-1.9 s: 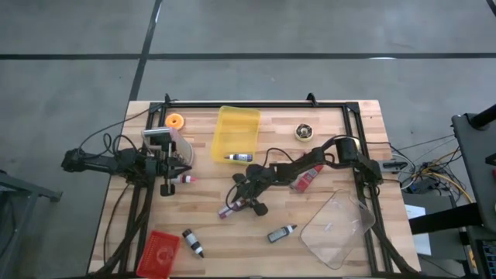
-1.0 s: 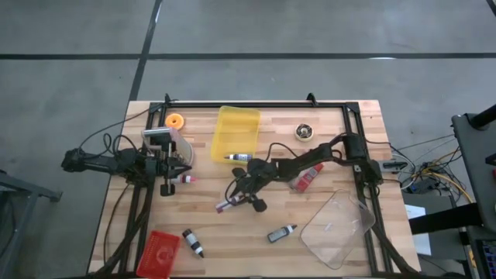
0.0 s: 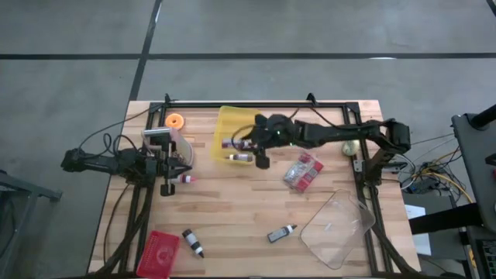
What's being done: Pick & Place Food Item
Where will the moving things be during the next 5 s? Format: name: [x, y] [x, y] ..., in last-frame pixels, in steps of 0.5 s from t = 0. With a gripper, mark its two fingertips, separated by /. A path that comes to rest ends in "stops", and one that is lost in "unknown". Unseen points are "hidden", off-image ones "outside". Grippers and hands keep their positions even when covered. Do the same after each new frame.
robot's right gripper: [241, 149]/[241, 141] [241, 144]/[242, 137] [238, 147]/[239, 141] [239, 148]/[240, 142] [240, 149]/[242, 143] [240, 149]/[242, 143] [240, 150]/[242, 143] [239, 151]/[242, 143] [232, 147]/[235, 139] [227, 153]/[228, 143] [233, 167]/[234, 155]

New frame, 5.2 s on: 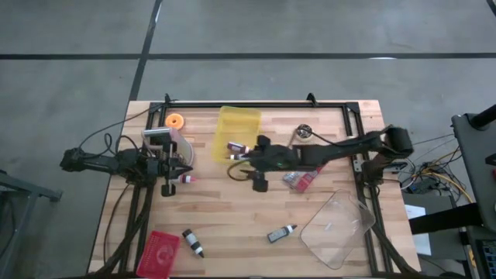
robot's right gripper: [241, 169]/[243, 157] [268, 165]/[268, 152] [272, 184]/[269, 172] [274, 202]/[274, 190] [281, 223]/[280, 210] [290, 236]/[289, 224] [294, 234]/[292, 221] [293, 237]/[290, 221] stops

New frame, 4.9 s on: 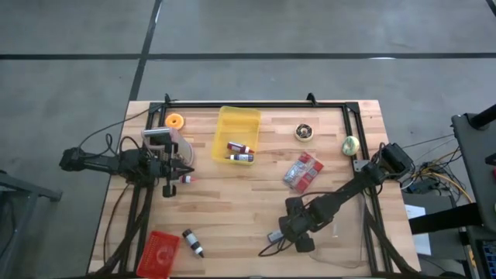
dark teal food coloring bottle: [281, 233] [281, 233] [281, 233] [281, 233] [281, 233] [281, 233] [281, 232] [280, 232] [278, 229] [273, 218] [267, 205]
robot's right gripper: [292, 236]/[289, 222] [291, 234]/[287, 219] [291, 230]/[285, 218] [294, 236]/[288, 224] [293, 237]/[287, 225] [292, 233]/[287, 224] [291, 232]/[288, 225] [291, 231]/[288, 226] [290, 229]/[287, 223] [282, 218]/[279, 212] [276, 205]/[273, 199]

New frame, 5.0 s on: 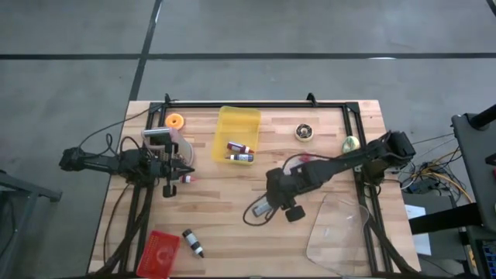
dark teal food coloring bottle: [267, 205] [260, 184] [250, 150] [244, 140] [240, 134] [239, 132] [241, 134] [243, 138] stops
robot's right gripper: [276, 205]/[273, 199] [266, 184]/[264, 178] [257, 156]/[257, 150] [250, 146]/[251, 141] [244, 139]/[246, 135] [244, 139]/[246, 135] [247, 141]/[249, 137] [248, 144]/[251, 140] stops

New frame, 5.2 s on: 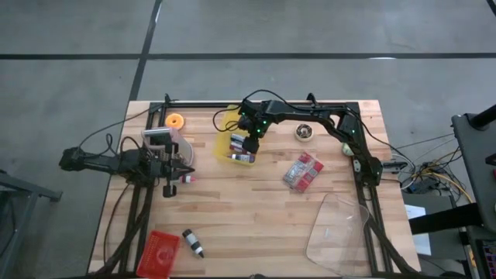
robot's left gripper: [194, 170]/[194, 171] [194, 170]/[194, 171] [195, 170]/[195, 171] [195, 171]/[195, 171] [195, 171]/[195, 171] [195, 171]/[195, 171] [195, 171]/[195, 171] [195, 171]/[195, 171] [195, 169]/[195, 170] [196, 163]/[196, 163] [207, 169]/[207, 169]
robot's right gripper: [246, 147]/[249, 140] [233, 142]/[234, 136] [233, 148]/[234, 140] [245, 154]/[246, 146] [270, 151]/[271, 145] [289, 156]/[289, 154] stops

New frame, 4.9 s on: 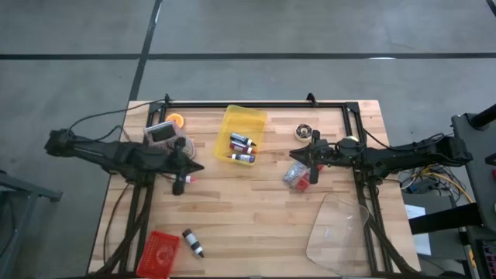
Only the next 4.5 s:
pink food coloring bottle: [182, 179] hidden hidden hidden hidden hidden hidden hidden hidden [174, 187]
robot's left gripper: [205, 167]/[205, 168] [200, 171]/[200, 171] [194, 174]/[196, 178] [186, 175]/[189, 184] [186, 176]/[189, 185] [187, 176]/[189, 186] [186, 176]/[189, 186] [187, 177]/[189, 184] [189, 178]/[189, 181] [189, 179]/[189, 180]

